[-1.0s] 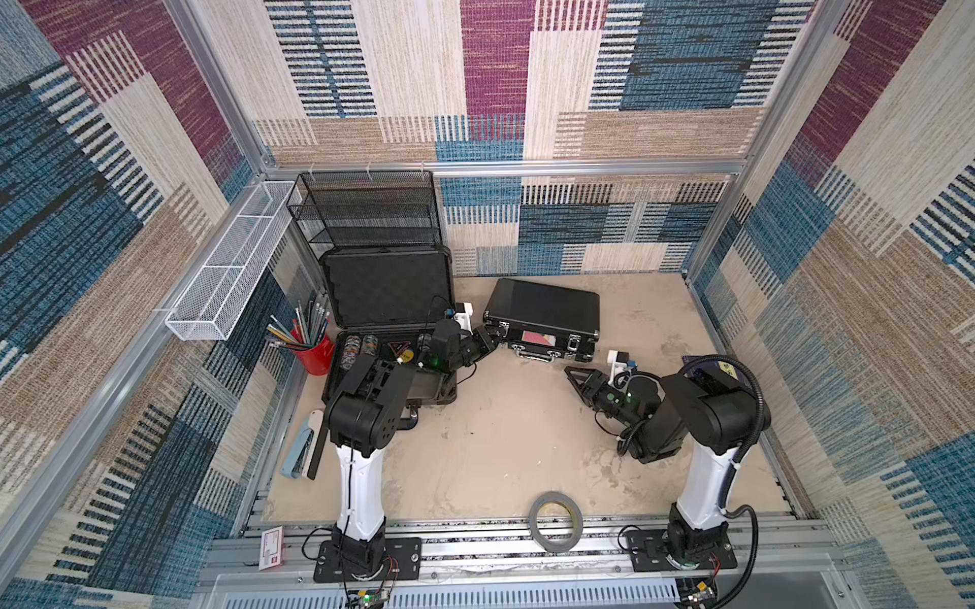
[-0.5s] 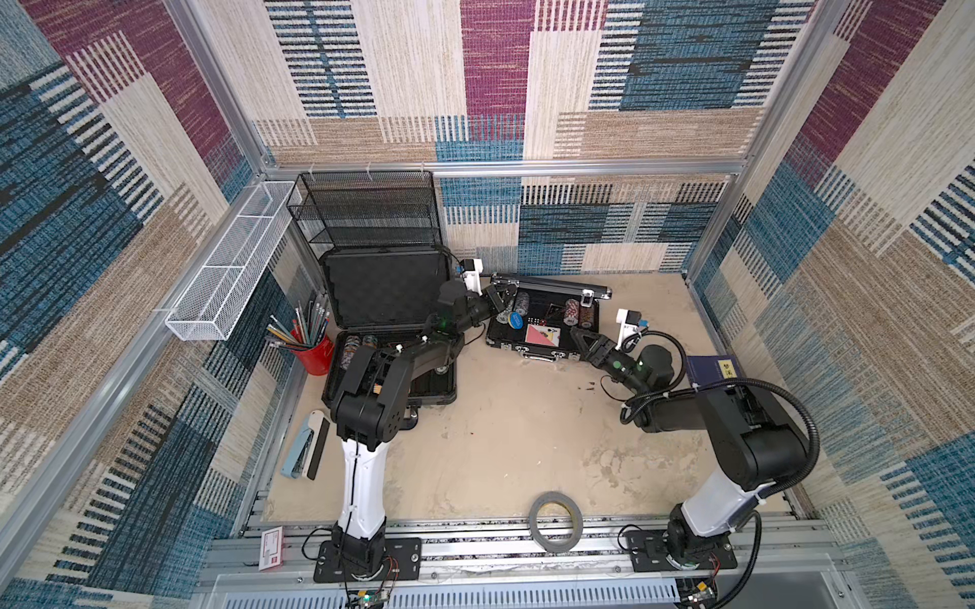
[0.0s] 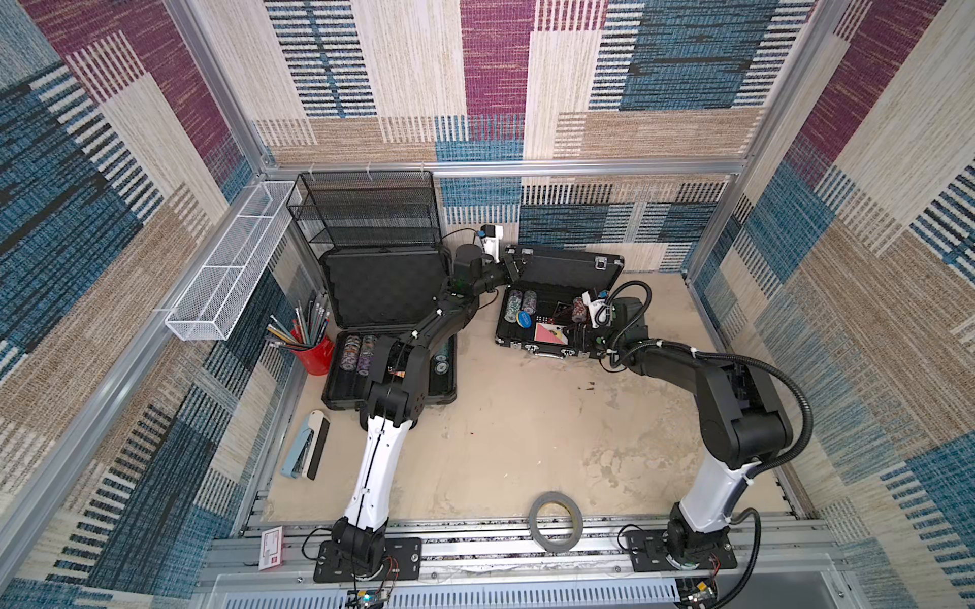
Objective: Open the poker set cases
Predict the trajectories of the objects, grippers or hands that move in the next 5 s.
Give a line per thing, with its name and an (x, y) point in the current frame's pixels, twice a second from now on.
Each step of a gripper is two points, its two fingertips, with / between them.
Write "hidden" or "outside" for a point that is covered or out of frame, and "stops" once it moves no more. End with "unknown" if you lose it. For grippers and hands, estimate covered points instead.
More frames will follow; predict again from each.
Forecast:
small black poker case with silver trim: (558, 301) (558, 300) (557, 299) (555, 311) (553, 323) (551, 329) (550, 334) (550, 335) (549, 334) (546, 332) (541, 330)
robot's left gripper: (530, 258)/(533, 257) (533, 252)/(540, 251) (529, 252)/(538, 251) (528, 249)/(536, 248) (524, 242)/(532, 241) (495, 234)/(505, 234) (439, 252)/(452, 253) (404, 317)/(419, 315) (397, 351)/(412, 347) (394, 371)/(408, 367) (384, 377)/(401, 372)
robot's right gripper: (563, 330)/(578, 327) (550, 343)/(564, 332) (537, 353)/(547, 340) (527, 367)/(529, 363) (520, 397)/(521, 393) (532, 410)/(535, 399) (551, 399)/(563, 377) (590, 365)/(610, 364) (592, 388)/(602, 389) (594, 369)/(596, 369) (591, 354)/(608, 356)

